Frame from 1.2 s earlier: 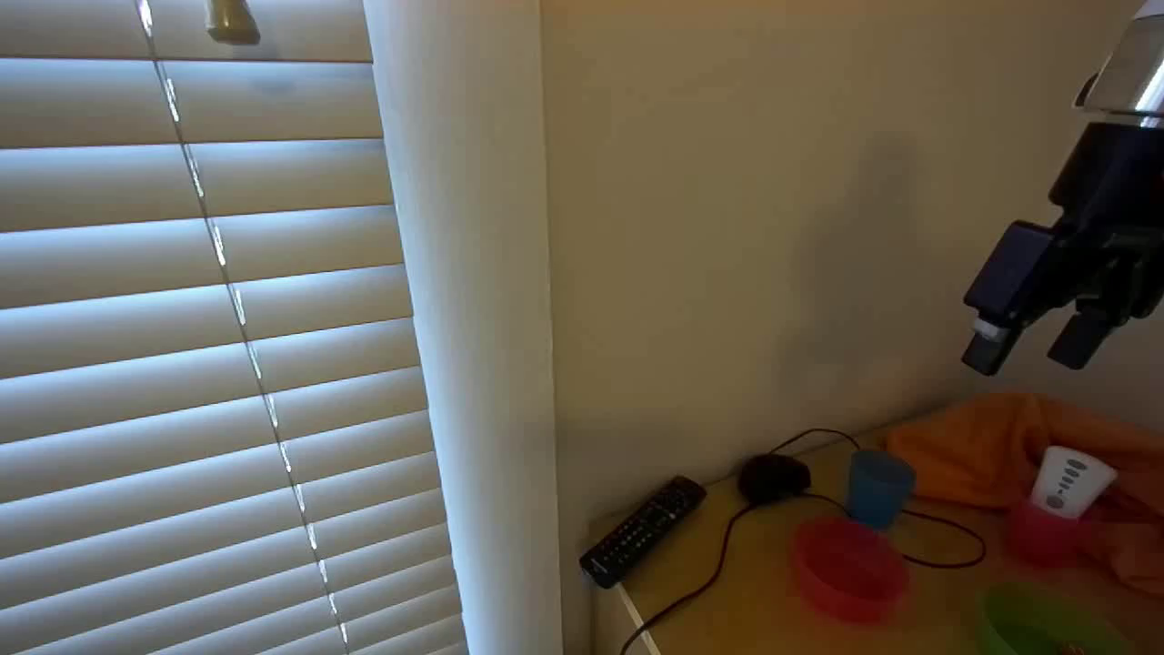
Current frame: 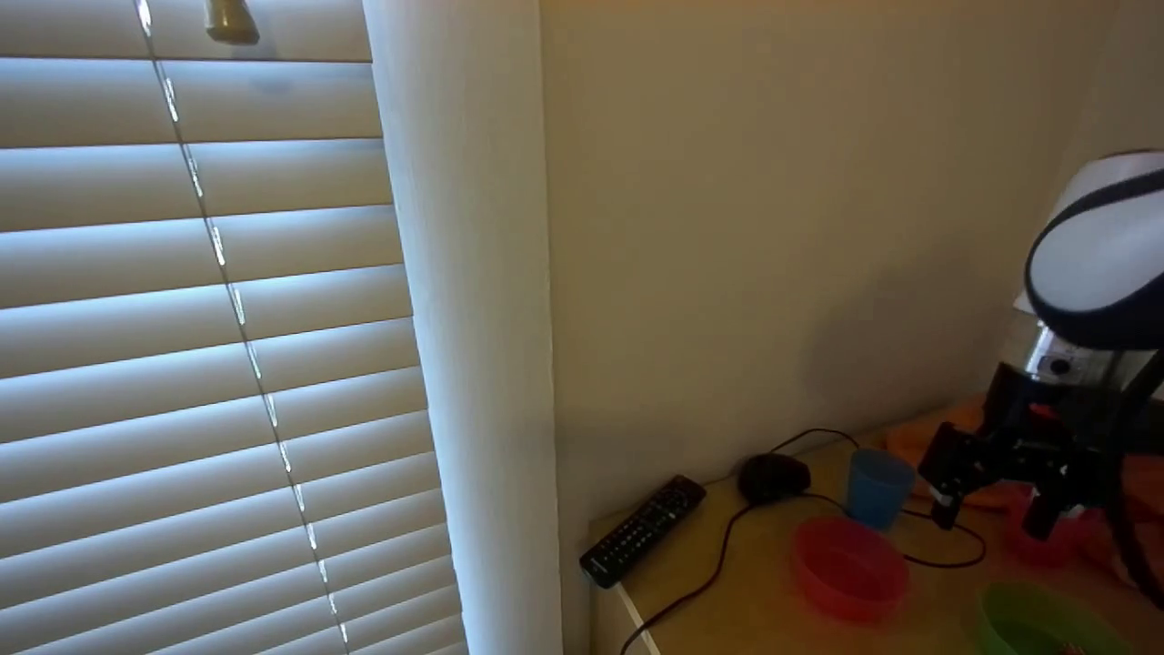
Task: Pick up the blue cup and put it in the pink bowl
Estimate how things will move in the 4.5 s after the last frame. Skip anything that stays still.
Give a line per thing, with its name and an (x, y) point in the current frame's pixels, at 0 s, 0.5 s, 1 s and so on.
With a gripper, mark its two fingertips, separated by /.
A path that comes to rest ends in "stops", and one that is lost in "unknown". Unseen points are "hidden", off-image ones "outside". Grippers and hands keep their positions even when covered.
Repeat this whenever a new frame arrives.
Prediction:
blue cup: (878, 489) (878, 489) (878, 489) (877, 489) (867, 483) (857, 474) (849, 470) (860, 491) (893, 523) (880, 542)
gripper: (1028, 536)/(943, 529) (1002, 514)/(919, 501) (987, 487)/(906, 461) (923, 498)/(877, 482) (886, 494)/(882, 493) (883, 490)/(879, 489) (875, 472)/(871, 471) (882, 498)/(879, 498) (929, 529)/(925, 529) (911, 549)/(908, 548)

